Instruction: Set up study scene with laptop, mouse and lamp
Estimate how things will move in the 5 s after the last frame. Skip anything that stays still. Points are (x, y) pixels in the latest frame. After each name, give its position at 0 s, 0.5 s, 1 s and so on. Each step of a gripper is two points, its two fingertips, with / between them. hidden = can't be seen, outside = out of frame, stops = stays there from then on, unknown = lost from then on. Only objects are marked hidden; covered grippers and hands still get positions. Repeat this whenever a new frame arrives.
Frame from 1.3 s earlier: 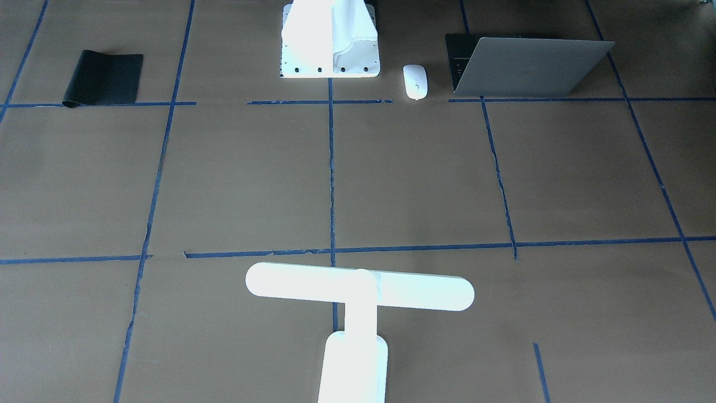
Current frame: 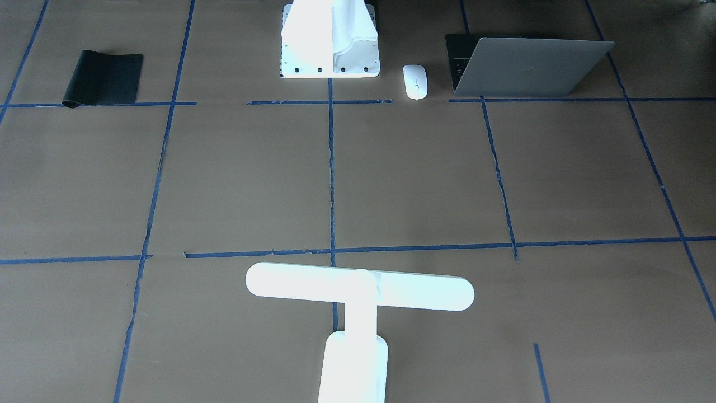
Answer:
grey laptop: (522, 65) (522, 65) (522, 65) (522, 65) (522, 65) (522, 65) (522, 65) (522, 65) (520, 64) (518, 64) (518, 85)
robot's left gripper: outside outside/(704, 85) (670, 81)/(626, 57) (592, 63)/(563, 30) (575, 62)/(560, 26) (562, 63)/(552, 27) (553, 64)/(545, 28) (545, 72)/(538, 39) (531, 66)/(530, 62) (528, 60)/(528, 58) (531, 68)/(531, 66)

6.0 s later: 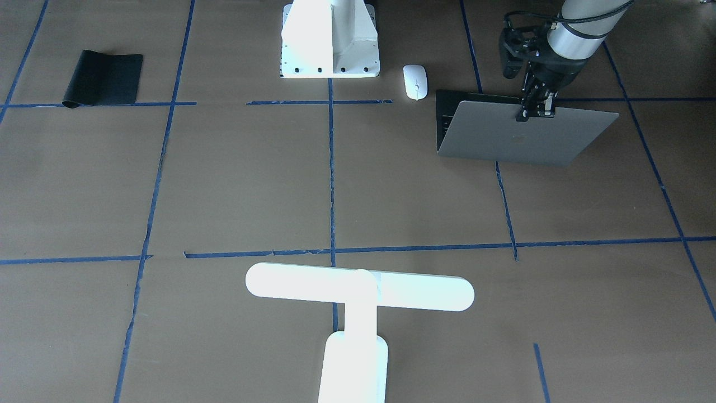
grey laptop: (519, 128) (476, 156) (433, 185) (390, 214) (382, 218) (374, 221) stops
robot's left gripper: (519, 120)/(519, 119) (495, 137)/(494, 135) (449, 165)/(448, 162) (389, 210)/(389, 207) (367, 238)/(367, 234) (358, 256)/(356, 244) (361, 260)/(359, 241) (405, 243)/(400, 217) (517, 208)/(504, 179) (621, 189)/(585, 151) (708, 155)/(658, 134)

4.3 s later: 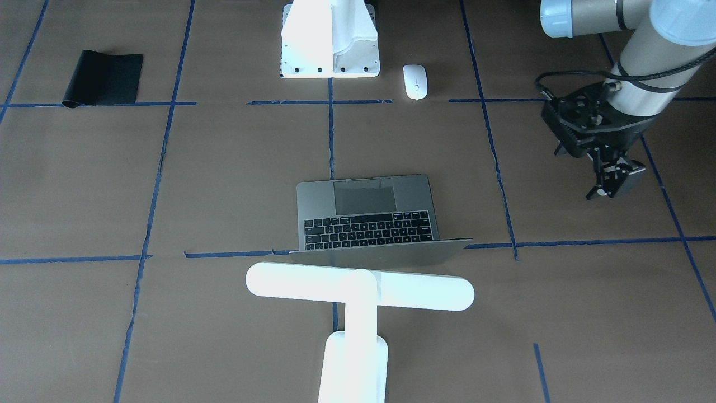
black mouse pad: (105, 78) (105, 78) (105, 78) (105, 78) (105, 78) (105, 78) (105, 78) (104, 78) (109, 82) (126, 97) (143, 112)
robot's left gripper: (585, 193)/(560, 160) (686, 169)/(638, 142) outside/(686, 118) outside/(690, 109) outside/(690, 107) stops
robot's right gripper: outside outside outside (42, 95)/(6, 100) (81, 99)/(48, 102) (82, 92)/(51, 94) (86, 97)/(59, 98) (87, 98)/(72, 100) (81, 96)/(80, 96) (97, 100)/(96, 100) (123, 119)/(123, 120)

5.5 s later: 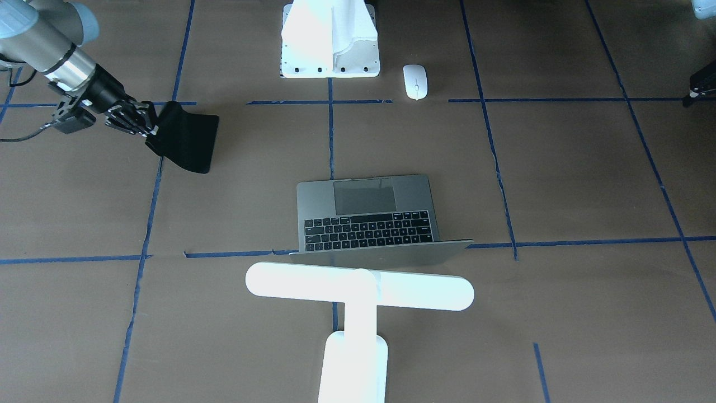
black mouse pad: (185, 138) (200, 166) (215, 195) (230, 224) (223, 224) stops
robot's left gripper: outside/(685, 104) outside/(685, 104) outside/(685, 102) outside/(684, 101) outside/(683, 98) outside/(677, 95) (666, 121)/(621, 109) (595, 128)/(553, 120) (520, 108)/(481, 105) (465, 85)/(431, 84) (434, 78)/(401, 76)
robot's right gripper: (176, 151)/(175, 151) (217, 182)/(216, 182) (209, 225)/(208, 225) (202, 237)/(200, 237) (216, 231)/(186, 233) (184, 220)/(143, 224) (107, 190)/(60, 198) (1, 159)/outside outside outside outside

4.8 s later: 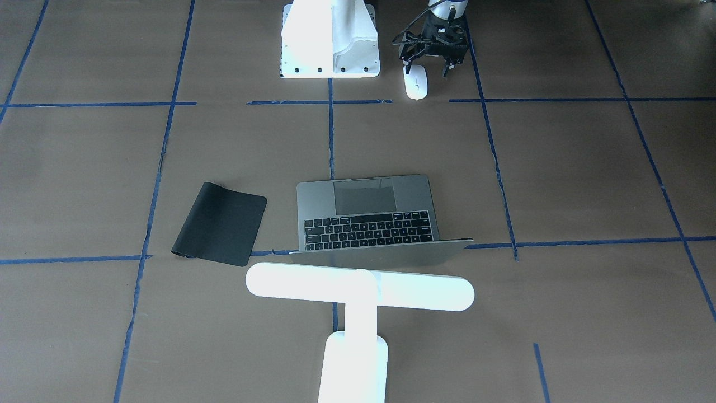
white computer mouse: (415, 82) (415, 82) (415, 82) (416, 81) (416, 79) (406, 77) (389, 86) (349, 115) (302, 151) (262, 183) (222, 216)
robot's left gripper: (441, 78)/(408, 75) (430, 78)/(398, 78) (432, 83)/(401, 83) (428, 86)/(406, 87) (425, 84)/(404, 84) (418, 80)/(396, 80) (400, 88)/(376, 88) (368, 120)/(342, 121) (307, 156)/(280, 159) (248, 192)/(220, 196) (237, 215)/(209, 221)

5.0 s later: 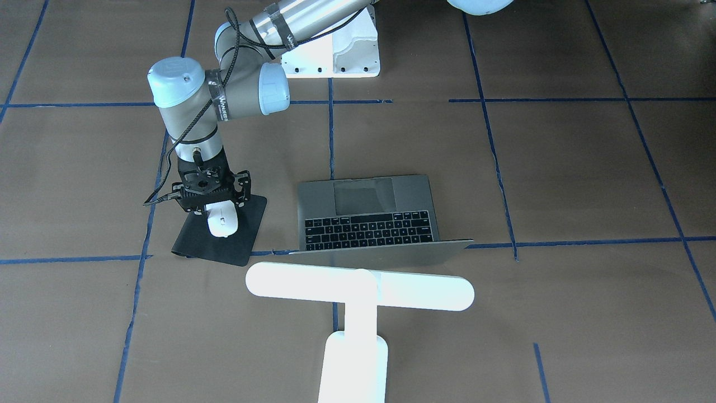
robot's left gripper: (237, 215)/(209, 221) (230, 201)/(186, 209) (226, 184)/(182, 189) (310, 172)/(267, 170) (409, 167)/(371, 151) (525, 157)/(484, 136) (663, 128)/(618, 115) outside/(697, 104) outside outside outside

